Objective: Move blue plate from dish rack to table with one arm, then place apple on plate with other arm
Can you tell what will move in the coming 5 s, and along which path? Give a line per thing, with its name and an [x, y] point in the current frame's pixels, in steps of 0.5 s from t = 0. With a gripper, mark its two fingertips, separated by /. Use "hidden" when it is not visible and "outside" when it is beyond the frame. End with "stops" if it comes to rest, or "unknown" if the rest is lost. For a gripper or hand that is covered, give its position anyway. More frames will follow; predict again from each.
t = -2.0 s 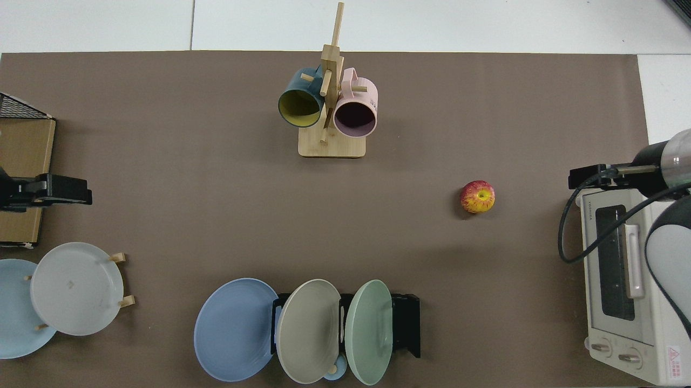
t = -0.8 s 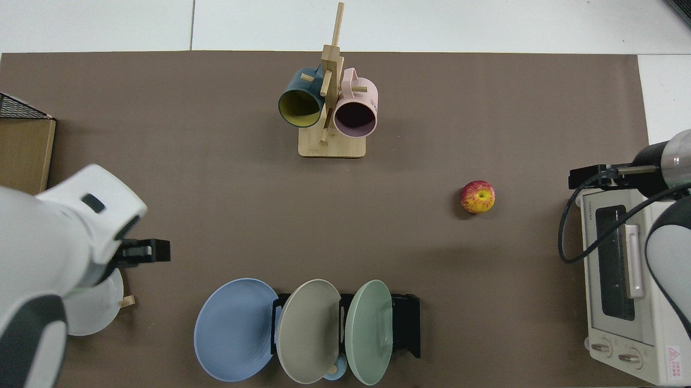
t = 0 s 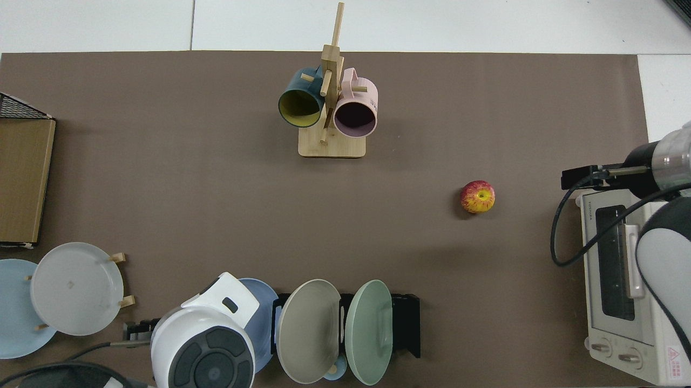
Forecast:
blue plate: [238, 330] [238, 330] [238, 330] [238, 330] [238, 330] [238, 330] [219, 314] [180, 268] [210, 225] [282, 223] [305, 226]
red and yellow apple: [477, 197] [477, 197] [477, 197] [477, 197] [477, 197] hidden [477, 191] [497, 179] [511, 177] stops
left gripper: [244, 348]/[229, 348] [260, 353]/[244, 353] [246, 348]/[231, 348] [241, 344]/[227, 344] [239, 341]/[226, 341] [234, 338]/[228, 338] [210, 328]/[203, 328] [164, 273]/[158, 271] [178, 217]/[175, 213] [252, 214]/[250, 209] [276, 220]/[274, 216]
right gripper: [563, 174]/[563, 188] [540, 154]/[553, 175] [492, 155]/[503, 190] [478, 169]/[488, 205] [474, 178]/[483, 214] [474, 183]/[482, 212] [474, 178]/[482, 207] [494, 164]/[501, 195] [507, 161]/[515, 193] stops

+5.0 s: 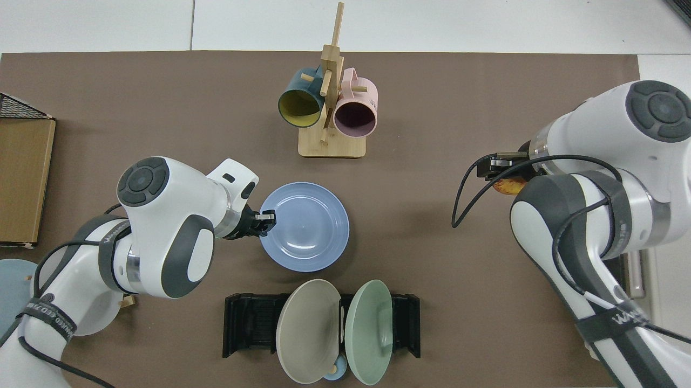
blue plate: [304, 226] [320, 231] [324, 233] stops
red and yellow apple: [513, 177] [512, 177] [511, 177] [508, 178] [497, 180] hidden hidden hidden hidden [328, 227] [332, 234]
left gripper: [275, 220]/[273, 216] [292, 226]/[291, 222] [303, 232]/[301, 225] [298, 233]/[297, 226] [257, 212]/[256, 205] [153, 200]/[151, 193] [122, 196]/[120, 190] [114, 194]/[112, 188] [110, 194]/[107, 188] stops
right gripper: [510, 161]/[517, 193] [509, 161]/[516, 193] [508, 161]/[515, 193] [505, 161]/[512, 194] [494, 164]/[502, 196] [382, 206]/[388, 239] [334, 218]/[340, 248] [325, 216]/[331, 245] [323, 210]/[330, 247] [402, 172]/[410, 209] [495, 143]/[511, 176]

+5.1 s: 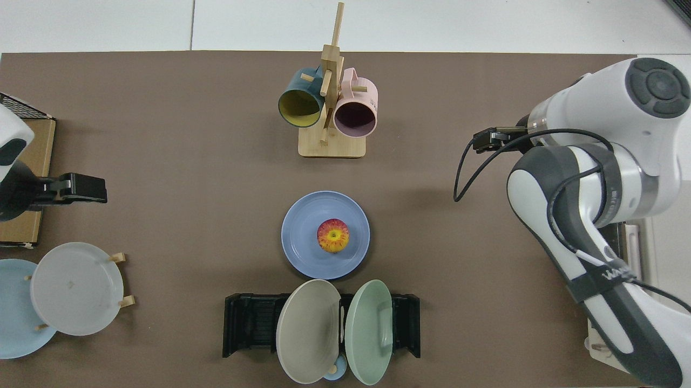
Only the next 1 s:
right gripper: [505, 140]/[521, 172] [518, 154]/[529, 168] [571, 156]/[571, 172]

